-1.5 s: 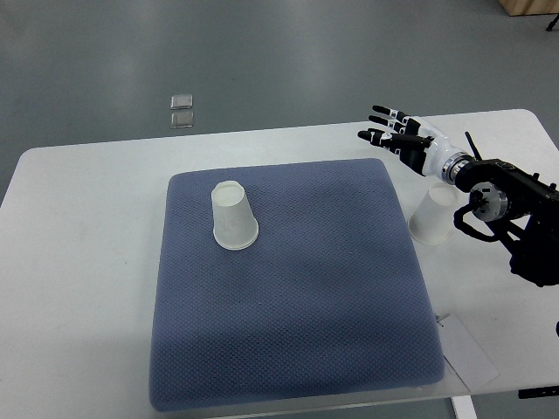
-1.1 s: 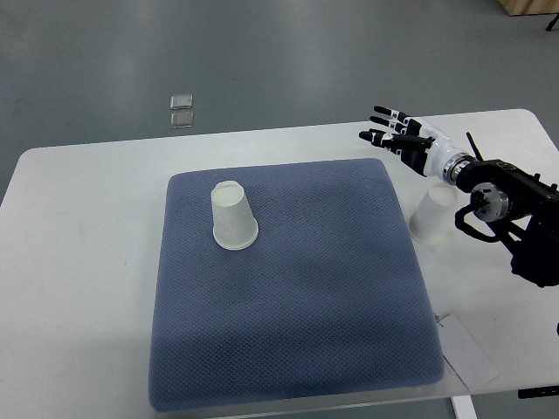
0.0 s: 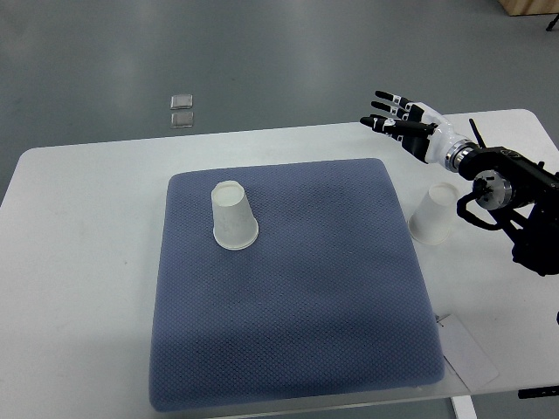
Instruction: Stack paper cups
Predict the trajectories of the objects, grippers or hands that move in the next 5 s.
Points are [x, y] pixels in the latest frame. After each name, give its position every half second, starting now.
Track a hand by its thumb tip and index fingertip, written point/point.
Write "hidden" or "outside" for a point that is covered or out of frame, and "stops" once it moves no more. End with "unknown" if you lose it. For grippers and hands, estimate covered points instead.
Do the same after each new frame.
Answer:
white paper cup: [433, 215] [433, 215] [433, 215] [433, 215] [433, 215] [433, 214] [430, 199] [401, 118] [301, 119] [241, 139] [231, 165]
black and white robot hand: [361, 120]/[376, 93] [377, 137]/[383, 99] [410, 176]/[389, 124] [442, 204]/[405, 159] [452, 215]/[415, 175] [454, 218]/[422, 187] [449, 201]/[422, 178] [422, 119]/[392, 97] [323, 116]/[286, 97] [262, 133]/[221, 118] [252, 158]/[211, 146]

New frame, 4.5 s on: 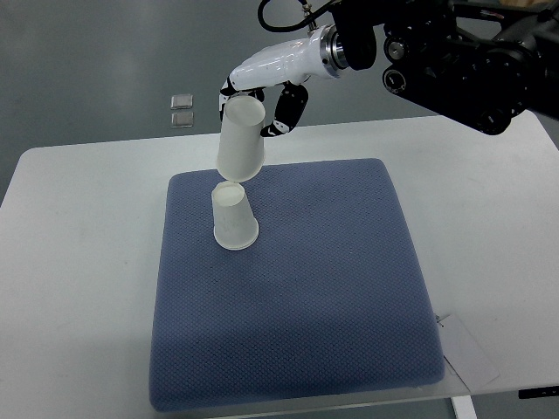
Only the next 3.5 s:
white paper cup: [241, 139] [231, 165] [223, 170] [228, 196] [232, 209] stops
black and white robot hand: [262, 133]/[221, 118] [252, 158]/[211, 146] [242, 163]/[202, 152] [249, 176]/[195, 153] [265, 165]/[208, 130] [342, 111]/[307, 58] [401, 114]/[404, 68] [415, 117]/[435, 89]

